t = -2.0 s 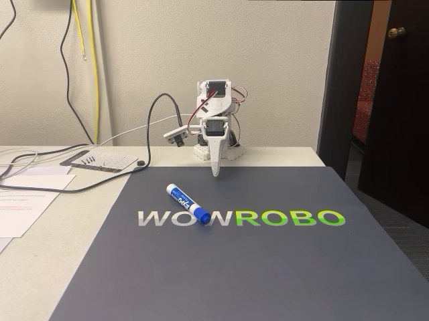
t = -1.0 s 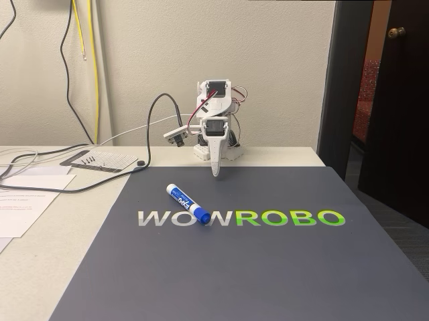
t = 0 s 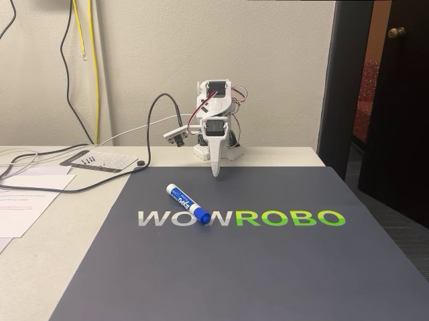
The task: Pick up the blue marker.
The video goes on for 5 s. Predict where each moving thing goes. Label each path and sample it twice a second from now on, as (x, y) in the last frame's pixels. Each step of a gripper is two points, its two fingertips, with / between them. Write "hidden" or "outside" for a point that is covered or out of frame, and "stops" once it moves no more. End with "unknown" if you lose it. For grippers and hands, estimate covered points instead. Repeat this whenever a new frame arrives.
blue Expo marker: (188, 204) (188, 204) (188, 204) (188, 204) (188, 204) (188, 204) (188, 204) (188, 204) (188, 204) (184, 206) (171, 209)
gripper: (216, 175)/(216, 175) (215, 175)/(215, 175) (214, 171)/(214, 171) (208, 150)/(208, 150) (192, 132)/(192, 132) (170, 134)/(170, 134) (164, 145)/(164, 145) (171, 155)/(187, 158) (166, 177)/(198, 182) (149, 197)/(179, 204) (144, 204)/(174, 211)

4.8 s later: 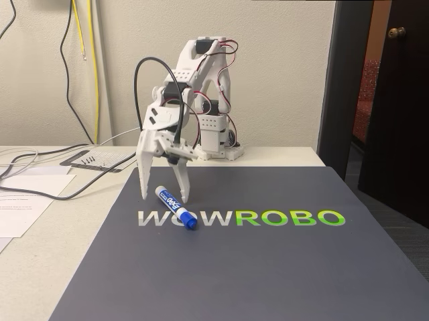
blue Expo marker: (176, 208) (164, 212) (152, 215) (156, 206) (167, 188) (192, 151) (213, 118) (211, 120) (210, 131) (212, 142) (215, 132)
gripper: (145, 199)/(175, 206) (142, 207)/(162, 212) (141, 212)/(149, 214) (138, 214)/(144, 216) (160, 184)/(166, 185) (190, 144)/(196, 145) (221, 117)/(225, 115) (224, 109)/(224, 107) (220, 131)/(219, 129) (222, 147)/(221, 144) (225, 134)/(224, 130)

